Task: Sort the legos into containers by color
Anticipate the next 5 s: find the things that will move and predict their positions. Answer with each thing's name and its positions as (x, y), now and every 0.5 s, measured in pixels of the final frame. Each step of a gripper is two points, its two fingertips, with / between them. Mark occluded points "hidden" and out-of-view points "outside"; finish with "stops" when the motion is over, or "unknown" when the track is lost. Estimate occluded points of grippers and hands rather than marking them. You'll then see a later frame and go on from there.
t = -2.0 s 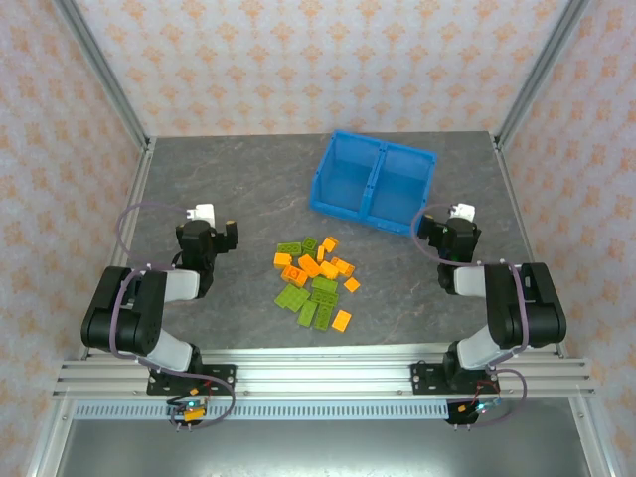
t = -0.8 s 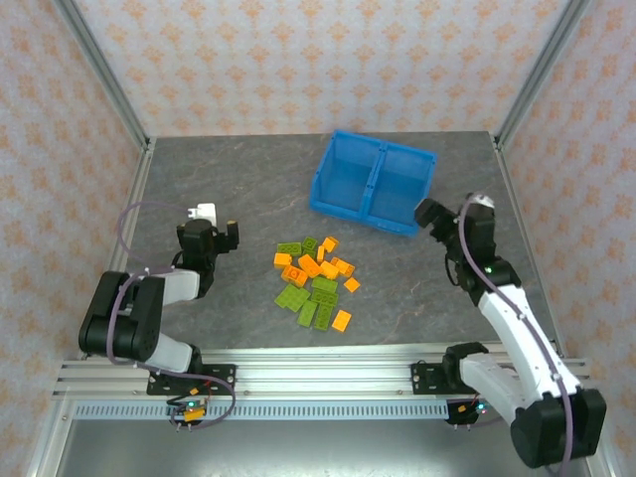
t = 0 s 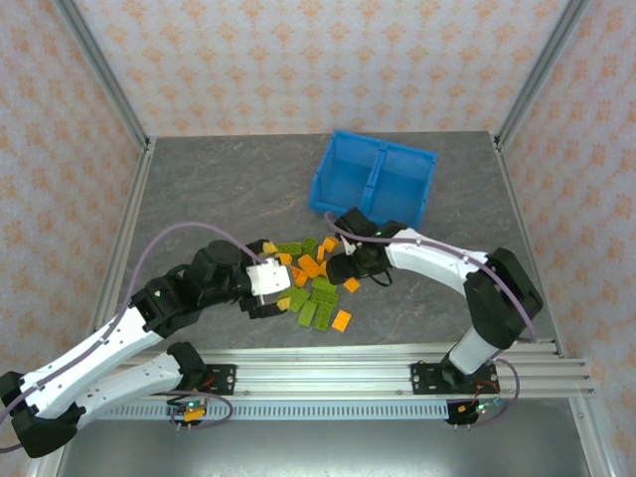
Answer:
robot's left gripper: (277, 253)/(289, 295) (276, 279)/(277, 321) (276, 277)/(279, 318) (272, 266)/(280, 307) (269, 263)/(279, 303) (269, 263)/(279, 303) (274, 271)/(279, 312) (276, 273)/(280, 314) (276, 273)/(280, 314) (276, 272)/(280, 313) (272, 266)/(279, 306)
robot's right gripper: (336, 276)/(361, 269) (339, 275)/(354, 265) (339, 268)/(346, 263) (372, 197)/(381, 197) (390, 185)/(399, 189) (389, 177)/(402, 185) (335, 260)/(357, 256) (349, 294)/(367, 284) (348, 290)/(361, 283) (350, 277)/(358, 274) (385, 202)/(393, 203)

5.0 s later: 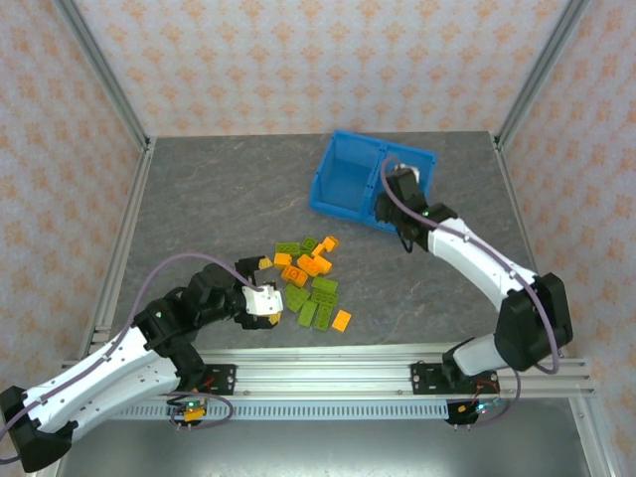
long green brick: (287, 248) (287, 248) (287, 248) (287, 248) hidden hidden hidden hidden hidden hidden (342, 196)
robot's left gripper: (272, 266)/(279, 306) (268, 262)/(279, 301) (266, 259)/(278, 299) (260, 224)/(291, 252) (254, 237)/(289, 237) (268, 247)/(298, 246) (273, 248)/(293, 247) (276, 243)/(283, 243) (326, 163)/(335, 164) (345, 176)/(352, 178) (341, 166)/(356, 170)
robot's right gripper: (384, 203)/(392, 204) (393, 182)/(403, 186) (391, 179)/(403, 185) (346, 227)/(367, 229) (342, 259)/(365, 261) (345, 257)/(369, 260) (347, 256)/(371, 259) (349, 254)/(373, 257) (362, 231)/(387, 235) (369, 231)/(395, 236) (369, 231)/(395, 236)

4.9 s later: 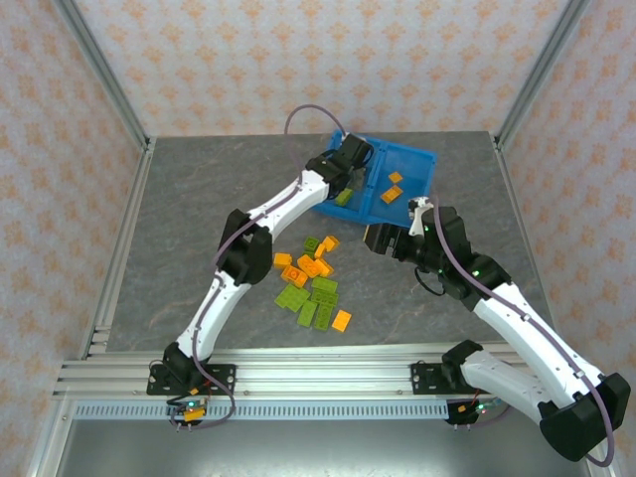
small green brick: (311, 243) (311, 243) hidden hidden hidden hidden hidden hidden (341, 174) stops
robot's left gripper: (341, 170)/(356, 174) (315, 183)/(332, 189) (298, 223)/(316, 229) (300, 235)/(318, 241) (302, 241)/(320, 246) (302, 239)/(311, 242) (335, 139)/(346, 142) (334, 170)/(349, 175) (327, 158)/(346, 165) (276, 226)/(295, 267) (276, 259)/(281, 301)
robot's right gripper: (369, 231)/(395, 236) (368, 232)/(395, 237) (363, 235)/(389, 240) (363, 235)/(389, 240) (363, 236)/(389, 241) (361, 236)/(387, 242) (359, 232)/(384, 237) (359, 231)/(384, 237) (360, 231)/(385, 237) (332, 240)/(360, 248) (322, 238)/(345, 246)

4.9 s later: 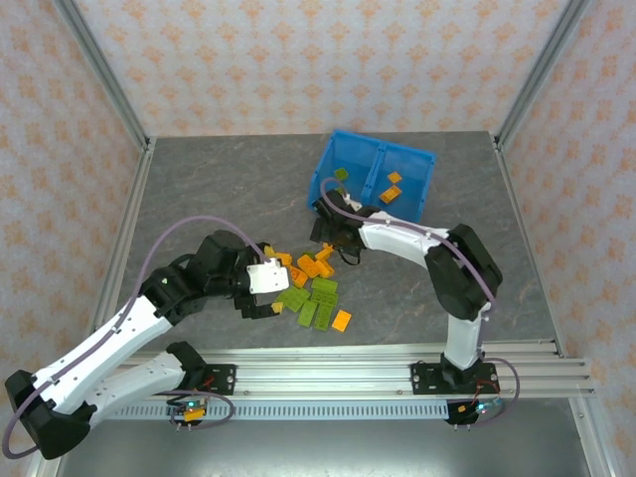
square orange brick: (330, 243) hidden hidden hidden hidden (394, 211) (394, 211) (394, 211) (394, 211) (394, 211) hidden
robot's left gripper: (275, 259)/(281, 301) (276, 260)/(281, 302) (276, 260)/(281, 302) (272, 253)/(280, 295) (271, 254)/(280, 295) (272, 254)/(280, 295) (276, 257)/(282, 299) (280, 260)/(284, 302) (280, 261)/(284, 303) (281, 262)/(284, 304) (275, 247)/(288, 287)
robot's right gripper: (321, 234)/(347, 243) (328, 245)/(343, 250) (335, 247)/(344, 250) (385, 196)/(394, 199) (389, 192)/(399, 196) (388, 189)/(402, 196) (345, 264)/(364, 268) (334, 314)/(359, 316) (339, 322)/(356, 321) (352, 301)/(362, 301) (389, 199)/(399, 202)

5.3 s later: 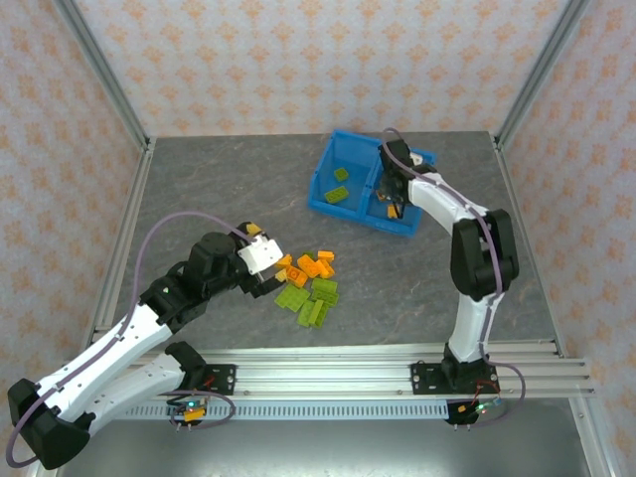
long green brick: (307, 313) (307, 313) (307, 313) (307, 313) hidden hidden hidden hidden hidden hidden (350, 176)
long green brick: (319, 314) (319, 314) (319, 314) (319, 314) hidden hidden hidden hidden hidden (362, 183) (362, 183)
robot's left gripper: (261, 232)/(283, 268) (249, 226)/(278, 256) (237, 203)/(274, 216) (308, 285)/(331, 291) (308, 309)/(328, 315) (316, 314)/(328, 318) (321, 308)/(328, 311) (322, 242)/(329, 244) (349, 173)/(356, 175) (345, 173)/(360, 176) (326, 185)/(342, 190)
robot's right gripper: (390, 189)/(400, 192) (387, 183)/(402, 190) (370, 202)/(392, 207) (374, 257)/(398, 260) (375, 262)/(400, 266) (374, 270)/(398, 275) (372, 285)/(395, 292) (369, 275)/(391, 283) (369, 269)/(391, 278) (370, 269)/(392, 278) (369, 264)/(391, 273)

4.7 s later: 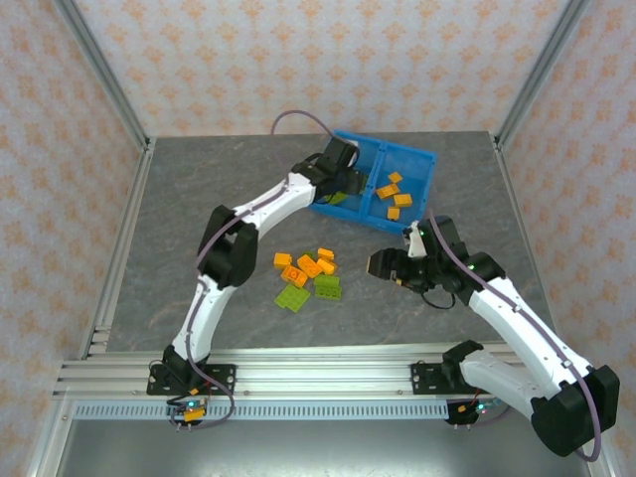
long green brick: (286, 295) (286, 295) hidden hidden (275, 281) hidden hidden hidden hidden hidden hidden
long green brick: (298, 300) (298, 300) hidden (292, 294) (286, 292) stops
robot's left gripper: (341, 176)/(356, 179) (319, 226)/(335, 235) (286, 287)/(299, 296) (280, 283)/(290, 288) (259, 270)/(272, 274) (250, 282)/(274, 276) (252, 287)/(277, 277) (252, 287)/(283, 279) (253, 287)/(274, 283) (256, 272)/(277, 268) (315, 184)/(336, 184)
robot's right gripper: (370, 268)/(392, 277) (366, 262)/(389, 271) (360, 256)/(386, 267) (361, 257)/(387, 268) (361, 257)/(387, 269) (361, 257)/(386, 269) (361, 257)/(387, 269) (361, 259)/(387, 272) (360, 260)/(387, 271) (350, 268)/(376, 275) (354, 257)/(380, 264)

